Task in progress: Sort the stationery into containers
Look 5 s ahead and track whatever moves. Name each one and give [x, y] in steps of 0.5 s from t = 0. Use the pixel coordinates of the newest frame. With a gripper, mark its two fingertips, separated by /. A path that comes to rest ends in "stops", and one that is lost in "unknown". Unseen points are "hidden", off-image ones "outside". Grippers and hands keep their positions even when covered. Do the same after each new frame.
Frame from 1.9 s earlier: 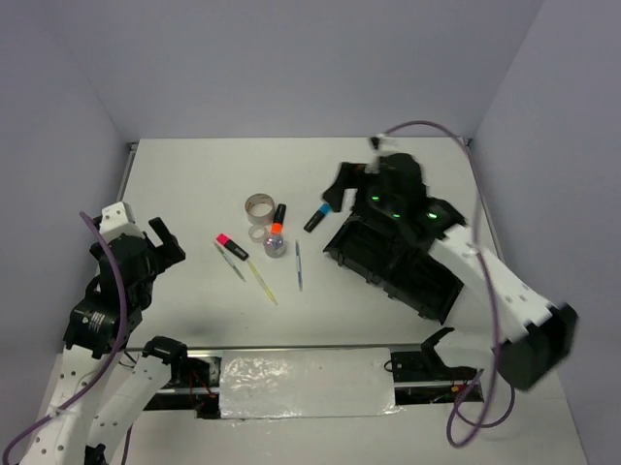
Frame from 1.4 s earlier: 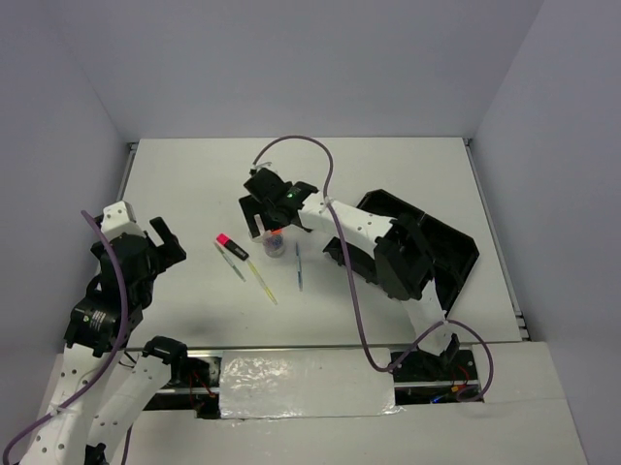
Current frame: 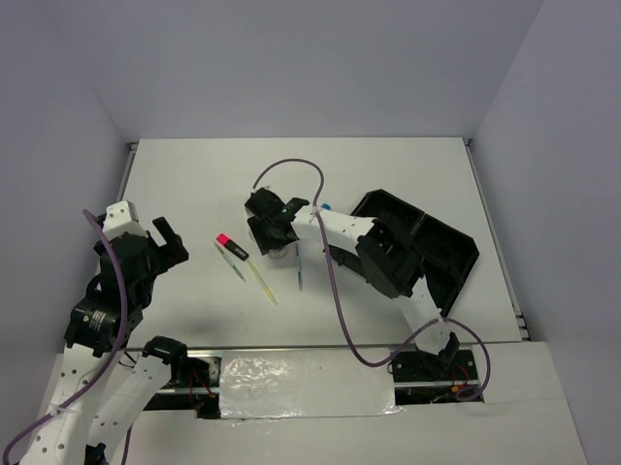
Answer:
clear jar of paper clips: [277, 248] [337, 243] [405, 236] [433, 237] [430, 241] hidden [430, 241] stops
large tape roll: [259, 207] [259, 207] [259, 207] [259, 207] [259, 207] [259, 207] [259, 207] [269, 203] [328, 185] [373, 192] [388, 214]
robot's right gripper: [267, 249]/[286, 240] [356, 196]/[380, 198] [437, 219]/[456, 233] [427, 221]/[452, 239] [380, 206]/[412, 216] [273, 196]/[296, 192] [268, 198]/[284, 196] [271, 203]/[273, 203] [298, 191]/[300, 191] [402, 205]/[404, 206] [404, 215]/[411, 218]

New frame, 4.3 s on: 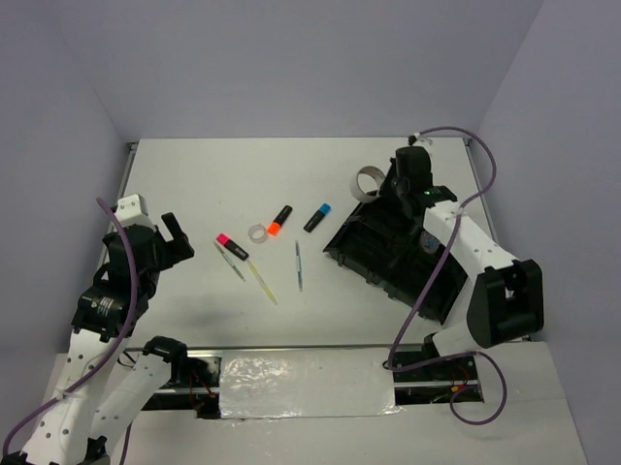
large tape roll: [368, 184] [383, 206] [394, 222] [394, 222] [394, 222] [394, 222] hidden hidden [394, 222] stops
small clear tape roll: [257, 233] [257, 233] [257, 233] [257, 233] [257, 233] hidden hidden hidden hidden [398, 225] hidden
robot's right gripper: [384, 185]/[386, 186] [408, 212]/[410, 213] [395, 209]/[416, 217] [268, 200]/[284, 194] [242, 226]/[251, 219] [253, 238]/[261, 233] [254, 234]/[256, 232] [359, 174]/[362, 174] [388, 206]/[392, 206] [384, 208]/[401, 211] [308, 191]/[330, 190]

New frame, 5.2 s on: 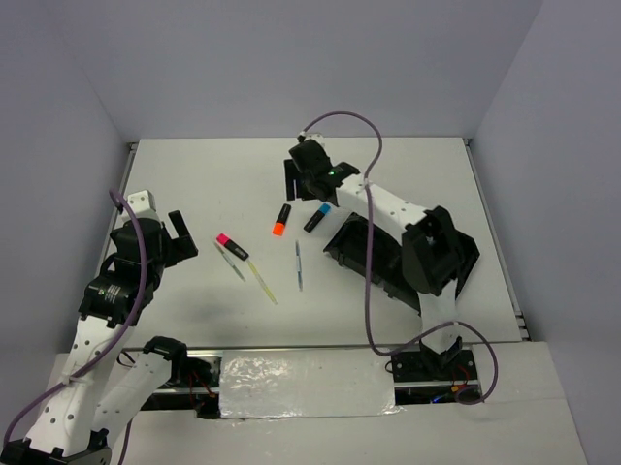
blue-capped highlighter: [316, 218] [316, 218] [316, 217] hidden hidden hidden hidden hidden [414, 282] stops
robot's right gripper: [294, 192]/[317, 190] [306, 208]/[331, 211] [314, 213]/[330, 216] [302, 210]/[311, 210] [358, 201]/[369, 201] [410, 258]/[420, 262] [412, 260]/[422, 265] [425, 262]/[431, 270] [424, 255]/[435, 276] [314, 209]/[346, 214] [269, 208]/[300, 209]

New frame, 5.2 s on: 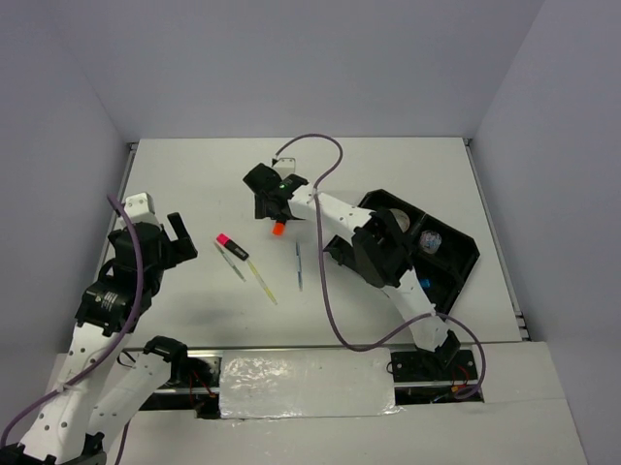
orange-capped highlighter: [281, 220] [279, 217] [291, 205] hidden hidden [418, 286] hidden hidden hidden hidden hidden
pink-capped highlighter: [233, 247] [233, 247] [233, 247] [233, 247] [233, 247] [233, 247] [233, 247] [233, 247] [233, 247] [237, 244] [243, 236]
robot's left gripper: [151, 247]/[189, 235] [152, 247]/[189, 235] [152, 246]/[190, 235] [155, 246]/[192, 236] [157, 246]/[194, 236] [158, 247]/[196, 237] [185, 256]/[216, 241] [214, 249]/[240, 234] [226, 248]/[249, 235] [230, 249]/[250, 237] [238, 242]/[247, 237]
robot's right gripper: [269, 213]/[299, 214] [281, 217]/[285, 217] [281, 203]/[290, 205] [422, 265]/[424, 274] [432, 274]/[433, 284] [407, 230]/[420, 255] [333, 249]/[361, 253] [338, 268]/[365, 268] [340, 274]/[367, 273] stops

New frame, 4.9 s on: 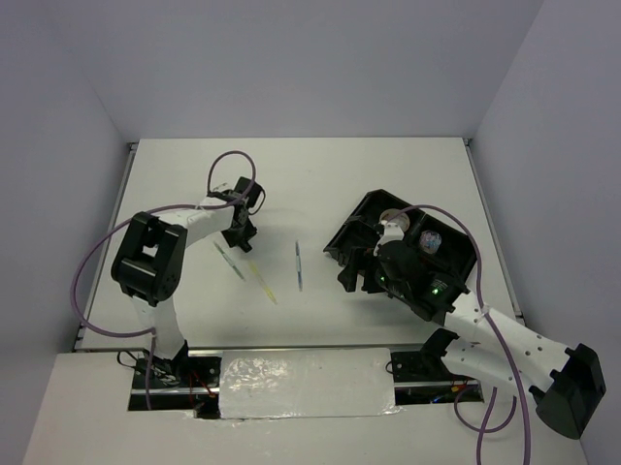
pink-capped highlighter: [239, 239] [264, 219] [369, 237] [425, 266] hidden hidden hidden hidden hidden hidden hidden
blue pen: [299, 265] [299, 265] [299, 265] [299, 265] [299, 265] [299, 265] [299, 265] [299, 265] [298, 262] [313, 242] [363, 225]
robot's left gripper: [236, 244]/[247, 238] [263, 223]/[273, 220] [374, 219]/[380, 228] [416, 266]/[417, 277] [407, 252]/[414, 282] [259, 155]/[296, 160] [158, 245]/[198, 238] [169, 245]/[208, 242] [174, 245]/[212, 243] stops
robot's right gripper: [339, 275]/[366, 274] [347, 269]/[373, 268] [443, 248]/[464, 254] [468, 267]/[490, 270] [458, 268]/[483, 269] [368, 255]/[398, 249] [288, 247]/[310, 244] [287, 255]/[303, 252] [297, 259]/[297, 259] [310, 223]/[310, 223] [362, 215]/[362, 215]

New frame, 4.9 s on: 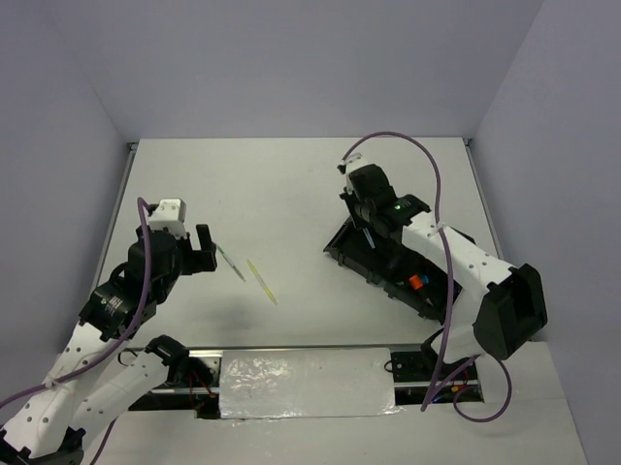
blue pen: [362, 223] [367, 233] [356, 249] hidden hidden hidden [354, 252] [354, 252] [354, 252] hidden hidden
yellow pen: [262, 282] [262, 282] [262, 282] [262, 282] [262, 282] [267, 280] [335, 237] [372, 230] [360, 251] [359, 252] hidden
robot's left gripper: [178, 245]/[215, 244] [179, 245]/[217, 244] [179, 244]/[217, 244] [157, 249]/[197, 242] [158, 250]/[197, 243] [158, 250]/[197, 243] [159, 250]/[198, 243] [163, 250]/[202, 244] [176, 251]/[213, 244] [201, 262]/[231, 249] [221, 257]/[236, 249]
robot's right gripper: [358, 213]/[358, 213] [364, 224]/[365, 223] [351, 233]/[368, 225] [251, 262]/[271, 249] [251, 282]/[263, 273] [262, 280]/[262, 280] [329, 230]/[329, 230] [372, 229]/[375, 228] [357, 232]/[375, 226] [327, 253]/[351, 240] [328, 268]/[353, 254]

